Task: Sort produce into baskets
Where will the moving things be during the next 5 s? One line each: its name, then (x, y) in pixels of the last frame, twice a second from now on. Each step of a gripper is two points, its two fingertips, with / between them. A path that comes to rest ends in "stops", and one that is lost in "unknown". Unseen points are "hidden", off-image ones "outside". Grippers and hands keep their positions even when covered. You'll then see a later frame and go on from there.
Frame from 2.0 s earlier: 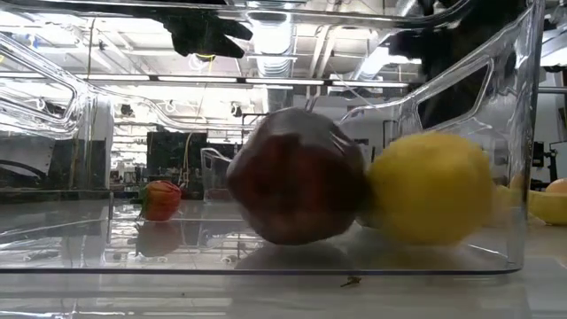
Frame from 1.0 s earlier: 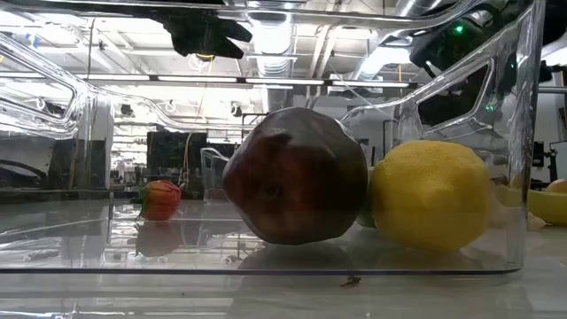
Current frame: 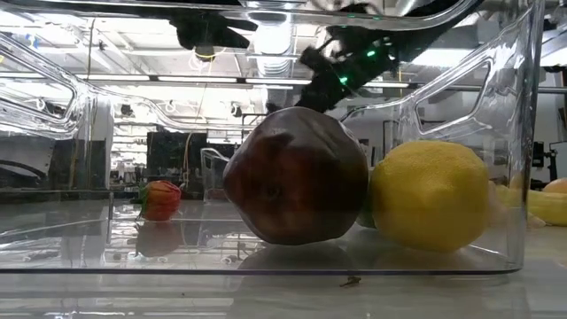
robot's left gripper: (247, 44)/(253, 27) (241, 46)/(247, 33) (238, 50)/(244, 34) (237, 52)/(243, 38) (236, 54)/(242, 41) (236, 55)/(242, 42) (235, 55)/(241, 42) (235, 55)/(242, 42) (235, 56)/(241, 44) stops
robot's right gripper: (285, 117)/(292, 114) (290, 111)/(297, 108) (349, 131)/(352, 127) (387, 176)/(380, 168) (401, 203)/(390, 195) (398, 202)/(392, 196) (388, 175)/(384, 172) (317, 111)/(317, 106) (275, 102)/(282, 95) (359, 120)/(357, 124) (429, 154)/(429, 148)

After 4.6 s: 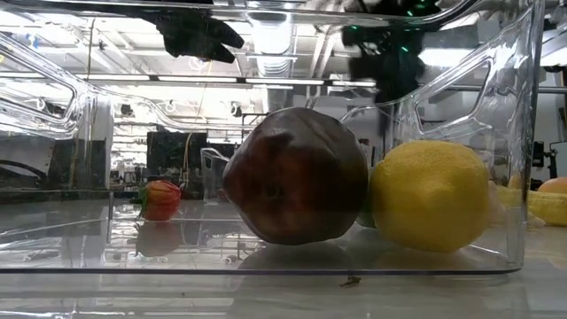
round red vegetable: hidden hidden hidden hidden hidden hidden hidden hidden (388, 109) (346, 106) (304, 103)
robot's left gripper: (233, 59)/(239, 46) (232, 61)/(238, 49) (230, 63)/(235, 53) (230, 63)/(236, 53) (230, 64)/(235, 53) (231, 63)/(236, 52) (230, 63)/(236, 53) (230, 63)/(236, 53) (223, 34)/(224, 18) (228, 22)/(228, 5) (227, 17)/outside
robot's right gripper: (382, 131)/(379, 136) (438, 151)/(440, 145) (443, 178)/(447, 173) (453, 195)/(451, 189) (432, 179)/(431, 177) (443, 184)/(441, 180) (465, 209)/(461, 204) (469, 201)/(468, 200) (389, 143)/(388, 143) (305, 94)/(304, 94) (280, 93)/(280, 93)

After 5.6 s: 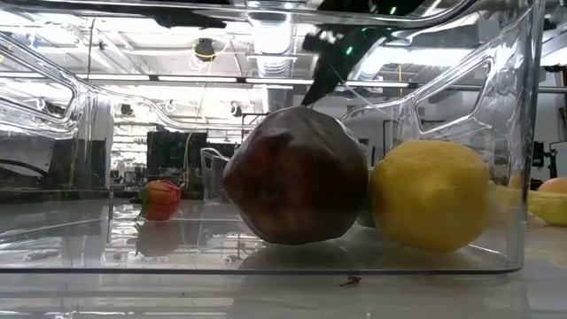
red strawberry: (159, 200) (159, 200) (159, 200) (159, 200) (159, 200) (159, 200) (154, 200) (146, 200) (137, 200) hidden hidden
green lime: (377, 209) (377, 209) (377, 209) (377, 209) (377, 209) (377, 88) (309, 47) (195, 112) (81, 178) (72, 192) (90, 193)
beige ginger root: (501, 210) (501, 210) (501, 210) (501, 210) (501, 210) (501, 210) (501, 210) (501, 210) (501, 210) (458, 187) (404, 158)
robot's left gripper: (224, 23)/(226, 9) (222, 28)/(224, 14) (222, 29)/(223, 16) (220, 32)/(222, 19) (220, 32)/(222, 20) (220, 33)/(222, 19) (220, 33)/(223, 19) (219, 35)/(224, 16) stops
robot's right gripper: (301, 107)/(303, 106) (381, 127)/(383, 127) (425, 173)/(422, 169) (444, 199)/(438, 192) (446, 205)/(441, 200) (376, 33)/(358, 58) outside/(316, 15) (457, 70)/(413, 91) (477, 184)/(443, 183) (484, 201)/(454, 198) (460, 190)/(445, 188)

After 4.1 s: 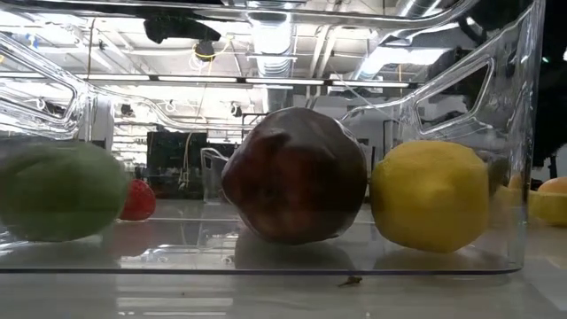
green lime: (58, 191) (76, 192) (93, 193) (107, 193) stops
beige ginger root: (501, 210) (447, 181) (393, 152) (350, 129) hidden hidden hidden hidden hidden hidden hidden
yellow corn cob: (537, 206) (537, 206) (537, 206) (537, 206) (537, 206) (537, 206) (537, 206) (536, 205) (535, 204) (530, 198) (519, 182)
robot's left gripper: (218, 37)/(224, 16) (218, 38)/(223, 18) (218, 38)/(223, 17) (218, 38)/(223, 18) (218, 37)/(223, 22) (216, 43)/(225, 37) (217, 50)/(223, 41) stops
robot's right gripper: (480, 193)/(446, 190) (482, 201)/(456, 198) (445, 173)/(430, 172) (325, 115)/(325, 113) (293, 125)/(299, 124) (293, 126)/(302, 125) (405, 140)/(405, 148) (506, 192)/(499, 194) (512, 204)/(504, 203) (503, 206)/(498, 206) (475, 192)/(470, 195)

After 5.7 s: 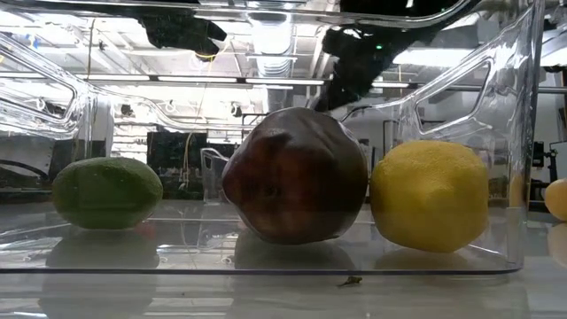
bright red apple: hidden hidden hidden hidden hidden hidden hidden (496, 191) (492, 191) (488, 191) (483, 191)
robot's right gripper: (315, 111)/(318, 115) (296, 67)/(302, 71) (267, 103)/(274, 104) (304, 105)/(313, 107) (412, 144)/(414, 137) (446, 175)/(447, 165) (464, 204)/(465, 189) (461, 208)/(459, 198) (523, 159)/(505, 150) (533, 179)/(510, 166) (531, 201)/(506, 187)

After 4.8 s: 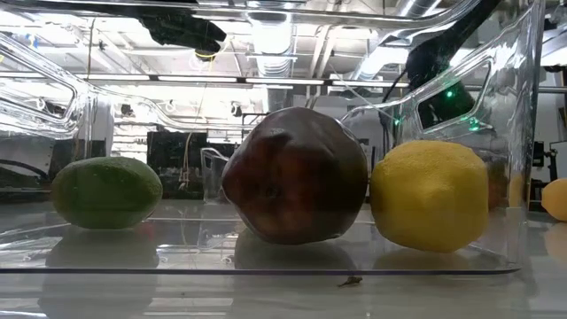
dark red apple: (295, 176) (295, 176) (295, 176) (295, 176) (293, 176) (289, 176) (285, 176) stops
bright red apple: (485, 191) (481, 191) (415, 86) (387, 48) (364, 45) (366, 103) (368, 161) (369, 176) stops
robot's right gripper: (530, 194)/(506, 180) (527, 201)/(505, 189) (488, 158)/(471, 150) outside/(363, 25) outside/(358, 55) (565, 145)/(502, 157) outside outside/(549, 205) (541, 192)/(520, 187) outside/(561, 160) outside

